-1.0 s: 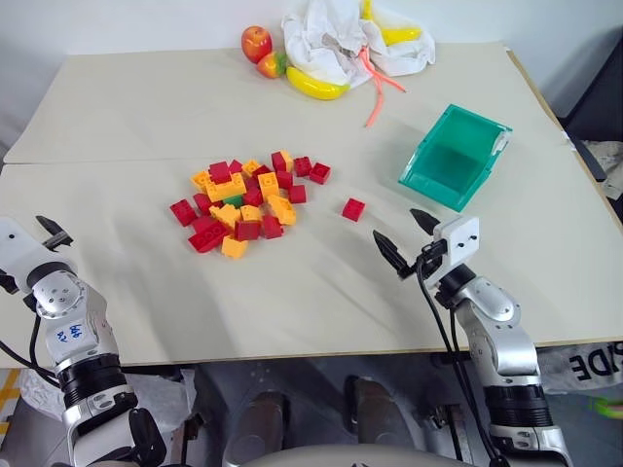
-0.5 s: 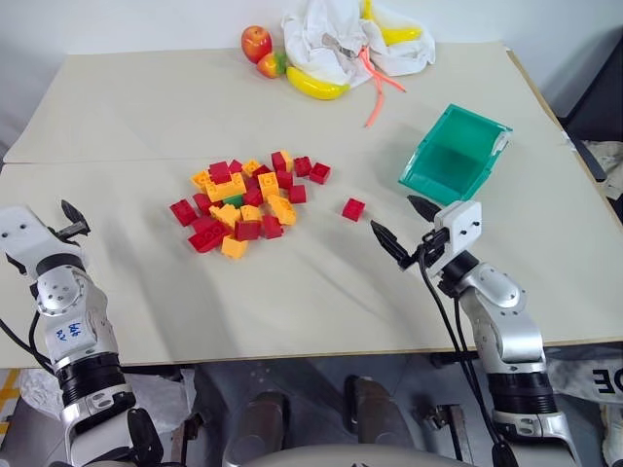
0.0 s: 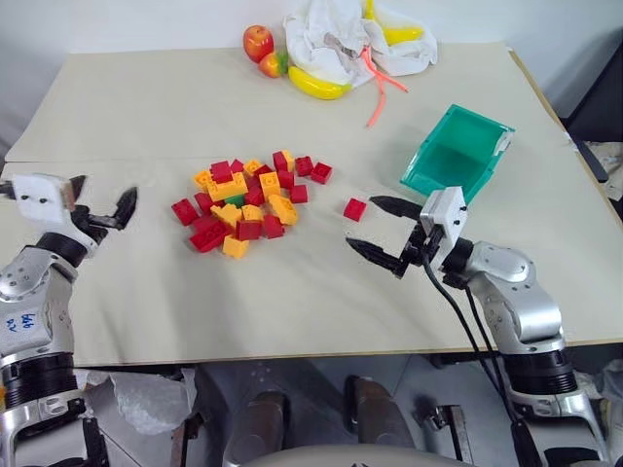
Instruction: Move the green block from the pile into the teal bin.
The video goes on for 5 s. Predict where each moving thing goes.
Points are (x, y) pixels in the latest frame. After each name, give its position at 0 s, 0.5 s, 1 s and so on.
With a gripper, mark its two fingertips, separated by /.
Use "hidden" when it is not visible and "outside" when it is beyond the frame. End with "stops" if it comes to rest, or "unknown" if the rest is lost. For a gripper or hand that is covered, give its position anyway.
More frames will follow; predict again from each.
green block: (235, 200) (234, 200) (233, 197) (232, 192) (228, 190) (229, 193) (231, 194) (231, 195) (227, 198) (280, 166) (391, 240)
red square block: (249, 230) (249, 230) (260, 242) (272, 257) (270, 255) (270, 255) (272, 254) (271, 254) (268, 255) (278, 252) (277, 252)
long yellow block: (283, 209) (282, 209) (286, 207) (289, 205) (288, 213) (289, 218) (292, 220) (291, 220) (287, 220) (300, 219) (298, 220)
yellow square block: (270, 185) (269, 185) (274, 183) (280, 181) (278, 181) (277, 181) (280, 180) (279, 180) (274, 181) (288, 180) hidden
yellow square block: (253, 215) (252, 215) (254, 221) (255, 228) (250, 227) (249, 227) (252, 226) (251, 226) (247, 227) (260, 224) hidden
red square block: (222, 172) (220, 172) (226, 170) (232, 168) (229, 169) (228, 169) (231, 168) (230, 168) (225, 169) (238, 167) (237, 166)
red square block: (254, 197) (253, 197) (253, 197) (252, 197) (254, 202) (258, 206) (263, 208) (263, 207) (259, 208) (272, 206) hidden
left gripper: (135, 187)/(86, 176) (165, 181)/(154, 174) (210, 192)/(207, 189) (272, 212)/(270, 209) (242, 196)/(236, 188) (213, 199)/(203, 187) (202, 205)/(183, 183) (223, 200)/(206, 177) (224, 205)/(221, 193) (276, 172)/(274, 157) (372, 249)/(372, 222)
right gripper: (346, 238)/(369, 198) (338, 249)/(353, 199) (340, 249)/(357, 200) (345, 248)/(361, 201) (345, 246)/(361, 200) (344, 245)/(360, 199) (341, 243)/(357, 197) (338, 243)/(354, 197) (338, 245)/(356, 201) (375, 239)/(399, 197) (418, 248)/(447, 208)

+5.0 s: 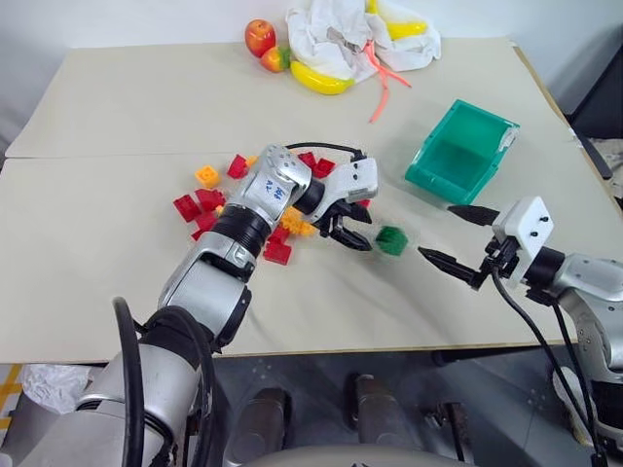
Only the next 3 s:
green block: (391, 240) (422, 266) (426, 266) (425, 258) (443, 175) (448, 142) hidden
yellow square block: hidden hidden (291, 179) (288, 179) (282, 180) (276, 181) (274, 181)
red square block: (237, 166) (238, 167) (244, 167) (239, 167) hidden hidden (225, 169)
red square block: hidden hidden (275, 206) (272, 206) hidden hidden (258, 209)
left gripper: (372, 249)/(372, 222) (322, 226)/(312, 188) (282, 233)/(269, 191) (278, 238)/(265, 192) (308, 210)/(287, 167) (296, 201)/(271, 162) (255, 210)/(231, 174)
right gripper: (418, 248)/(447, 208) (455, 268)/(486, 229) (432, 277)/(463, 248) (416, 266)/(438, 254) (435, 181)/(448, 170) (415, 158)/(437, 132) (381, 176)/(415, 138)

